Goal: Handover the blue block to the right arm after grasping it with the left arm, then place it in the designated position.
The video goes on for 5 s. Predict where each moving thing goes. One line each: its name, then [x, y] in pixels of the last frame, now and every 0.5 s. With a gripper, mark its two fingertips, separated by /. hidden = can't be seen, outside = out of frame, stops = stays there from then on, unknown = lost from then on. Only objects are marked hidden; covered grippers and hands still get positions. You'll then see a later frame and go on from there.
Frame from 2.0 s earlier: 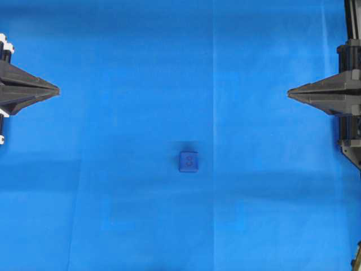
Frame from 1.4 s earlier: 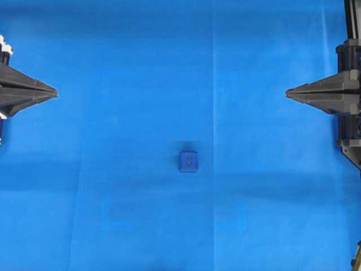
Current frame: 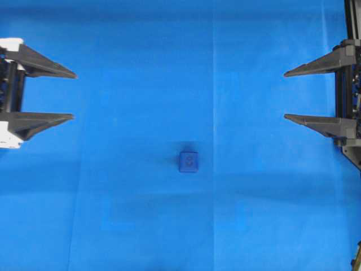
robot's left gripper: [74, 70]/[67, 120] [145, 85]/[141, 135] [206, 100]/[203, 150] [219, 109]/[215, 159] [215, 127]/[211, 174] [206, 135]/[204, 179] [205, 137]/[204, 181] [205, 137]/[203, 181] [203, 140]/[201, 182] [198, 146]/[197, 184] [195, 150]/[194, 185]
robot's right gripper: [291, 122]/[287, 68] [289, 122]/[286, 69] [288, 122]/[285, 70] [288, 122]/[285, 70] [287, 122]/[284, 70] [287, 123]/[284, 70] [287, 123]/[283, 70] [286, 123]/[283, 70] [285, 123]/[282, 71] [282, 124]/[278, 73] [280, 125]/[277, 73]

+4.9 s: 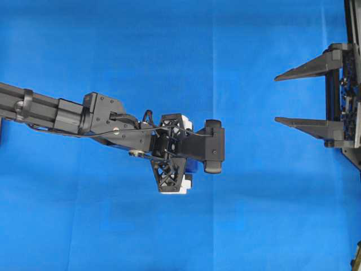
blue block: [188, 161] [188, 161] [187, 161] [184, 158] [179, 151] [175, 146] [175, 146] [175, 146] [168, 142] [155, 131] [142, 121]
robot's left gripper: [195, 149]/[195, 185] [194, 156]/[193, 179] [192, 158]/[192, 178] [191, 153]/[190, 175] [182, 144]/[181, 169] [182, 139]/[181, 165] [182, 139]/[181, 165] [182, 139]/[181, 165] [180, 137]/[178, 163] [173, 123]/[169, 151] [153, 111]/[148, 140]

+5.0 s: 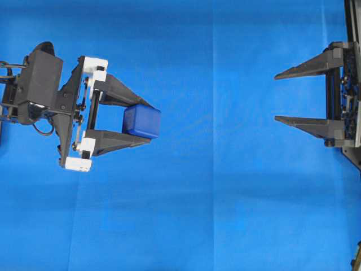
blue block: [142, 121] [142, 119] [139, 116] [139, 115] [139, 113] stops
robot's left gripper: [153, 111]/[148, 140] [153, 110]/[149, 139] [150, 105]/[146, 135] [150, 104]/[146, 133] [150, 103]/[146, 133] stops
robot's right gripper: [280, 124]/[277, 72] [280, 124]/[277, 72] [279, 131]/[279, 78] [276, 127]/[282, 95] [274, 128]/[280, 101] [275, 128]/[281, 102] [275, 129]/[281, 102] [242, 131]/[241, 104] [190, 131]/[180, 104] [135, 128]/[117, 102] [128, 118]/[118, 106]

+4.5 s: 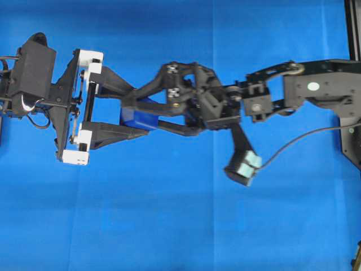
blue block: [139, 113] [140, 112] [141, 110] [143, 108] [157, 109] [216, 113] [237, 113] [242, 115] [245, 112] [250, 108] [250, 107]
robot's left gripper: [150, 102]/[146, 132] [149, 102]/[146, 131] [150, 101]/[146, 130] [150, 92]/[145, 141] [149, 88]/[143, 140] [146, 85]/[140, 137] stops
robot's right gripper: [137, 128]/[119, 102] [128, 119]/[117, 105] [130, 116]/[120, 103] [132, 115]/[122, 100] [142, 117]/[134, 102] [202, 122]/[198, 106] [226, 120]/[223, 104] [226, 123]/[222, 104] [227, 130]/[223, 102] [234, 127]/[230, 98] [234, 126]/[230, 97]

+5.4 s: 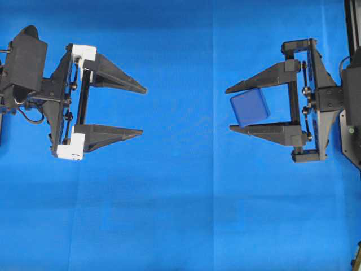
blue block: [250, 107] [256, 111] [262, 115] [263, 116] [263, 116] [255, 120] [234, 135] [207, 150] [195, 156] [191, 158] [188, 160]
robot's right gripper: [234, 125]/[230, 97] [233, 123]/[231, 96] [246, 130]/[245, 106] [248, 131]/[247, 107] [248, 132]/[247, 107] [247, 132]/[246, 108] [221, 152]/[219, 130] [198, 168]/[197, 149] [188, 174]/[187, 157] [180, 175]/[179, 158] [177, 183]/[177, 149]

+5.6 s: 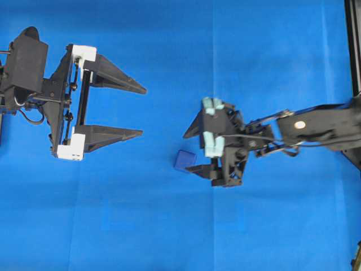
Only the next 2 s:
robot's right gripper: [183, 175]/[184, 138] [213, 147]/[215, 103] [239, 131]/[241, 82] [236, 137]/[234, 86] [235, 137]/[230, 87]

